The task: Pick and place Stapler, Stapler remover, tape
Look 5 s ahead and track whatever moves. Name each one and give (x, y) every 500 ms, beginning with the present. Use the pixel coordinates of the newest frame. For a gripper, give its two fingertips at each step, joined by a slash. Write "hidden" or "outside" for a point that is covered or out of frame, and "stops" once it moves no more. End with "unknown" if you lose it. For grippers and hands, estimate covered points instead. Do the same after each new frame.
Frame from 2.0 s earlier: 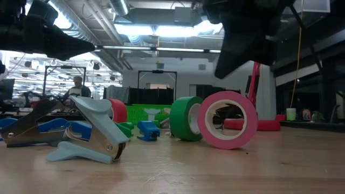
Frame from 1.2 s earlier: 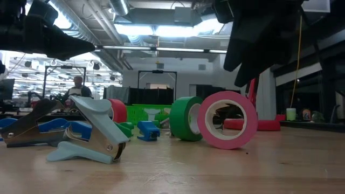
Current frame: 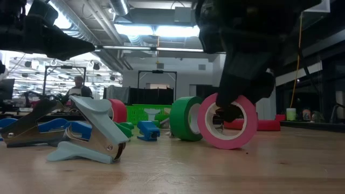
pink tape roll: (227, 120) (218, 105) (205, 102) (191, 103) (176, 103) (174, 103) stops
robot's right gripper: (219, 109)/(225, 122) (213, 106)/(217, 112) (190, 75)/(197, 80) (173, 76)/(180, 80) (172, 89)/(182, 95) (168, 80)/(179, 87) (165, 60)/(180, 71) (172, 66)/(197, 77) (173, 97)/(204, 105) (169, 112)/(202, 119) (176, 119)/(192, 123)

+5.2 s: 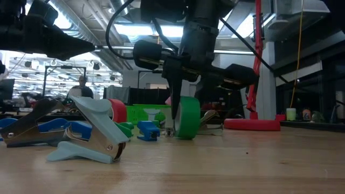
green tape roll: (187, 117) (184, 101) (181, 85) (174, 71) (160, 77) (160, 98) (160, 101) stops
white staple remover: (169, 122) (167, 121) (164, 121) stops
robot's right gripper: (175, 119)/(189, 122) (173, 118)/(186, 121) (171, 96)/(182, 98) (168, 66)/(177, 69) (149, 81)/(157, 85) (154, 93)/(165, 97) (140, 66)/(160, 75) (118, 42)/(140, 54) (108, 32)/(130, 46) (105, 76)/(126, 80) (109, 80)/(131, 85)

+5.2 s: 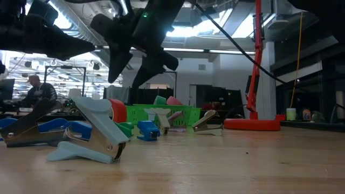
red tape roll: (114, 114) (114, 114) (114, 114) (114, 114) (114, 114) (115, 112) (117, 109) (119, 106) (144, 91) (143, 100) (141, 103)
robot's right gripper: (111, 82)/(133, 88) (112, 83)/(134, 89) (111, 96)/(133, 99) (108, 100)/(128, 102) (104, 99)/(126, 107) (105, 105)/(126, 112) (113, 108)/(130, 113) (120, 105)/(129, 108) (140, 82)/(148, 85) (152, 83)/(162, 86) (149, 87)/(158, 90)

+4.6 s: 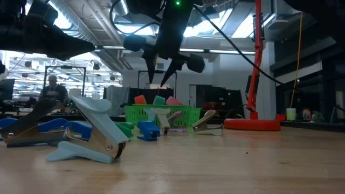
robot's right gripper: (152, 83)/(161, 86) (148, 88)/(157, 91) (152, 91)/(162, 93) (150, 90)/(159, 93) (142, 86)/(151, 89) (128, 77)/(137, 80) (119, 75)/(128, 79) (112, 81)/(120, 84) (112, 83)/(120, 86) (113, 83)/(122, 85) (138, 97)/(148, 100)

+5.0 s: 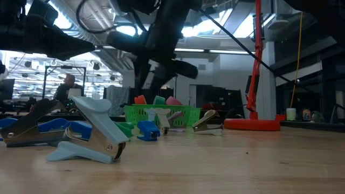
white staple remover: (162, 121) (162, 121) (162, 121) (162, 121) (162, 121) (162, 121) (162, 121) (160, 121) (155, 121) (150, 122) (143, 114)
robot's right gripper: (137, 96)/(147, 99) (142, 99)/(153, 103) (143, 75)/(155, 79) (151, 78)/(170, 82) (145, 77)/(171, 82) (149, 79)/(174, 83) (157, 106)/(182, 107) (146, 114)/(170, 115) (148, 132)/(168, 133) (144, 128)/(149, 129) (140, 125)/(148, 127)

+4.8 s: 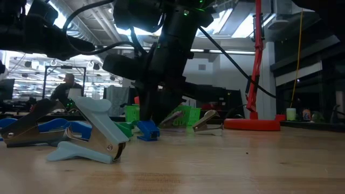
white staple remover: (147, 122) (136, 97) (131, 60) (135, 66) (139, 71) (148, 78) (170, 88) hidden hidden hidden hidden
robot's right gripper: (142, 128)/(150, 129) (139, 90)/(143, 91) (134, 59)/(137, 61) (131, 59)/(135, 61) (128, 61)/(132, 63) (148, 76)/(151, 78) (173, 87)/(176, 87) (182, 90)/(187, 91) (182, 89)/(185, 90) (188, 86)/(188, 86) (192, 76)/(193, 76)

